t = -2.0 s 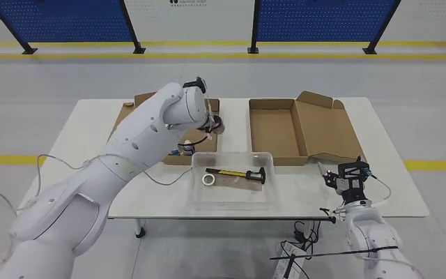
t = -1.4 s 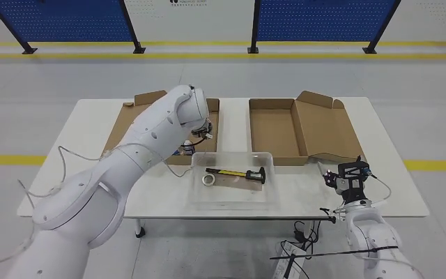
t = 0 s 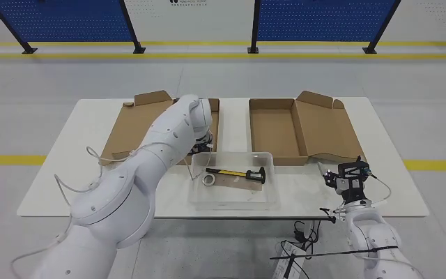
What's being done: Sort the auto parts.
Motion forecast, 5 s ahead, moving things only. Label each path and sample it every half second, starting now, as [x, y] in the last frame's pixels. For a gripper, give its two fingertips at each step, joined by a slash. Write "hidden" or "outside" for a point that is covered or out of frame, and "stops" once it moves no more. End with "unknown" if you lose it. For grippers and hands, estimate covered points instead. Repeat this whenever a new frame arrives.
robot's left gripper: [200, 146]/[201, 146] [200, 148]/[201, 148] [197, 146]/[207, 145] [203, 129]/[217, 128] [217, 114]/[236, 115] [196, 115]/[235, 113] [167, 119]/[208, 112] [129, 127]/[171, 117] [126, 130]/[169, 121] stops
robot's right gripper: [314, 164]/[358, 158] [314, 164]/[358, 158] [314, 164]/[358, 158] [314, 164]/[358, 158] [314, 164]/[358, 158] [314, 164]/[358, 158] [314, 164]/[358, 158] [314, 164]/[358, 158] [318, 157]/[363, 151] [282, 173]/[315, 153] [278, 178]/[309, 156]

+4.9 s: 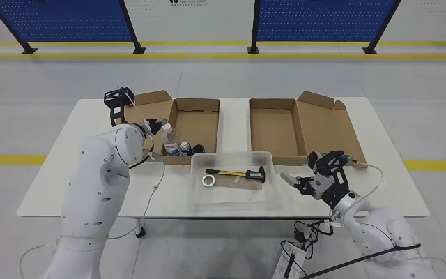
robot's right gripper: [278, 178]/[309, 156] [256, 179]/[289, 156] [230, 192]/[259, 166] [230, 192]/[260, 166] [216, 192]/[249, 168] [213, 185]/[248, 167] [212, 187]/[246, 168] [215, 185]/[249, 168] [215, 184]/[241, 171] [211, 182]/[232, 172] [211, 182]/[224, 175]

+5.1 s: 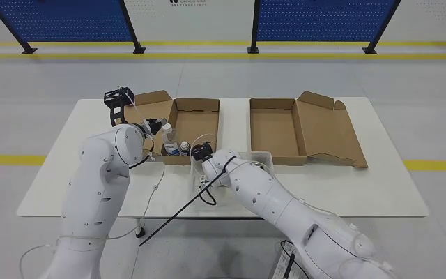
robot's right gripper: [209, 182]/[223, 175] [205, 180]/[220, 172] [204, 182]/[219, 174] [205, 185]/[225, 175] [206, 186]/[237, 173] [210, 184]/[233, 174] [208, 187]/[224, 178] [209, 187]/[220, 181] [214, 183]/[215, 182] [211, 179]/[212, 178] [213, 178]/[213, 178]

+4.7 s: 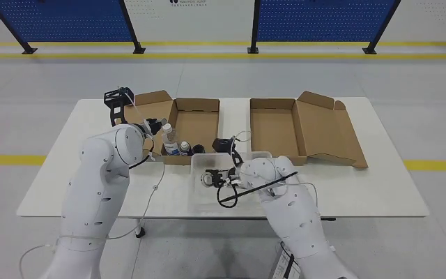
white tape roll: [208, 179] [214, 172] [221, 165] [228, 158] [270, 146] [303, 135] hidden hidden [279, 148] stops
robot's right gripper: [210, 180]/[211, 180] [215, 177]/[215, 177] [214, 175]/[214, 176] [226, 159]/[227, 159] [277, 140]/[277, 140] [308, 137]/[309, 137] [293, 141]/[294, 141] [281, 146]/[282, 146] [278, 148]/[280, 148] [271, 143]/[280, 143] [262, 133]/[279, 129]

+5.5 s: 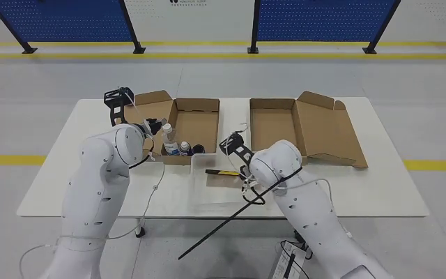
black and yellow caliper: [238, 174] [238, 174] [238, 174] [238, 174] [238, 174] [233, 177] [227, 181] stops
clear plastic bin: [233, 181] [233, 181] [233, 181] [233, 181] [233, 181] [231, 182] [228, 183] [226, 183] stops
robot's right gripper: [238, 177]/[256, 162] [229, 187]/[252, 164] [234, 186]/[256, 167] [235, 189]/[255, 171] [237, 188]/[257, 169] [236, 194]/[253, 175] [230, 199]/[245, 180] [237, 196]/[247, 183] [237, 194]/[245, 185] [236, 193]/[242, 187] [231, 189]/[236, 184]

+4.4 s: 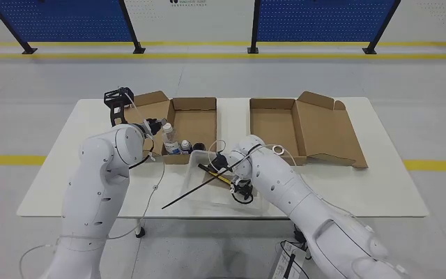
black and yellow caliper: [227, 181] [225, 182] [223, 183] [223, 183] [223, 183] [223, 183] [223, 183] [221, 181] [220, 177] [220, 170] [222, 160]
robot's right gripper: [237, 193]/[242, 187] [233, 190]/[238, 185] [234, 185]/[235, 184] [237, 192]/[244, 185] [231, 195]/[239, 185] [228, 195]/[238, 184] [226, 195]/[236, 186] [225, 192]/[232, 186] [223, 189]/[230, 184] [222, 182]/[229, 177] [223, 175]/[228, 171]

